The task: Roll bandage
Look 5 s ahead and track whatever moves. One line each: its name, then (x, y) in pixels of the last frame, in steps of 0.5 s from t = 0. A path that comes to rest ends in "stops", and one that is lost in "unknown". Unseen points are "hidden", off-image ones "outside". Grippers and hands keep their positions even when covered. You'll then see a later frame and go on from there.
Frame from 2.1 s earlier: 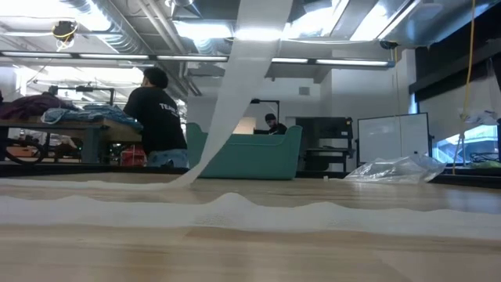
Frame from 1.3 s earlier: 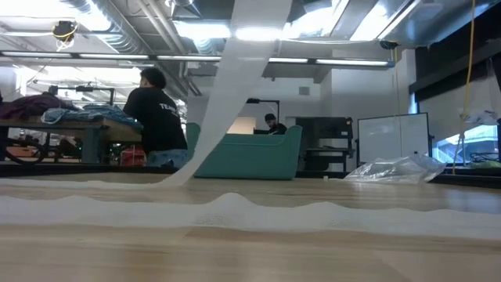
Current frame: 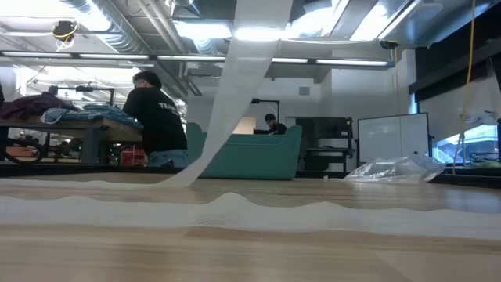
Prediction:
white gauze bandage: (232, 100) (223, 100) (213, 99) (204, 99) (231, 120) (249, 128) (253, 109) (256, 109) (254, 110) (254, 110) (262, 110)

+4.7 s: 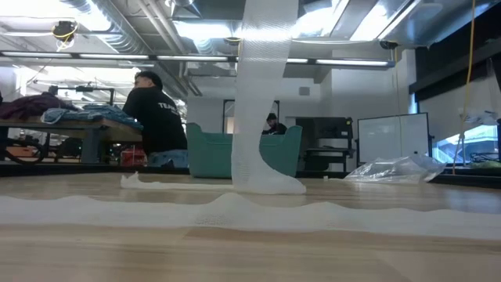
white gauze bandage: (254, 110) (267, 110) (269, 108) (269, 108) (269, 108) (269, 108) (269, 108) (268, 109) stops

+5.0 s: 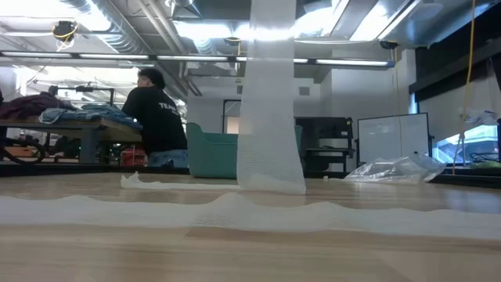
white gauze bandage: (265, 111) (266, 110) (263, 111) (264, 110) (265, 109) (266, 108) (268, 109) (273, 108) (274, 108) (275, 106) (279, 104)

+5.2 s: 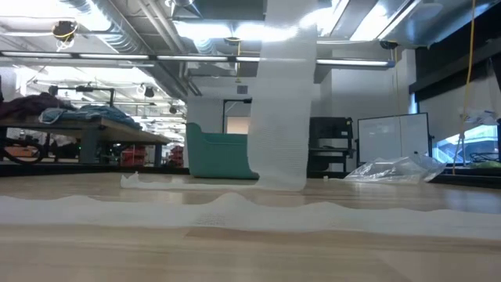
white gauze bandage: (281, 103) (282, 103) (282, 100) (279, 101) (275, 101) (273, 101) (270, 100) (267, 100) (270, 107) (259, 109) (257, 109)

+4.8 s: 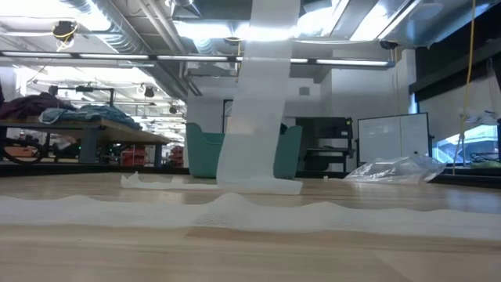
white gauze bandage: (258, 109) (257, 109) (256, 110) (258, 108) (258, 107) (254, 102) (247, 100) (257, 104) (264, 107) (258, 105) (249, 103)

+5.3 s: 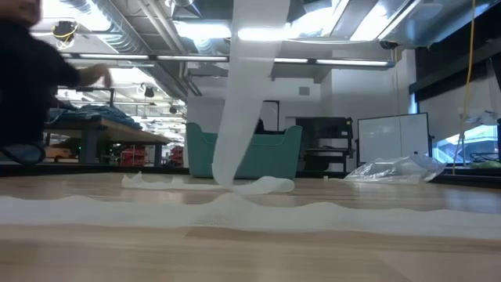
white gauze bandage: (243, 103) (244, 102) (248, 101) (252, 100) (253, 100) (252, 100) (250, 100) (249, 100) (248, 102) (257, 105) (273, 105)

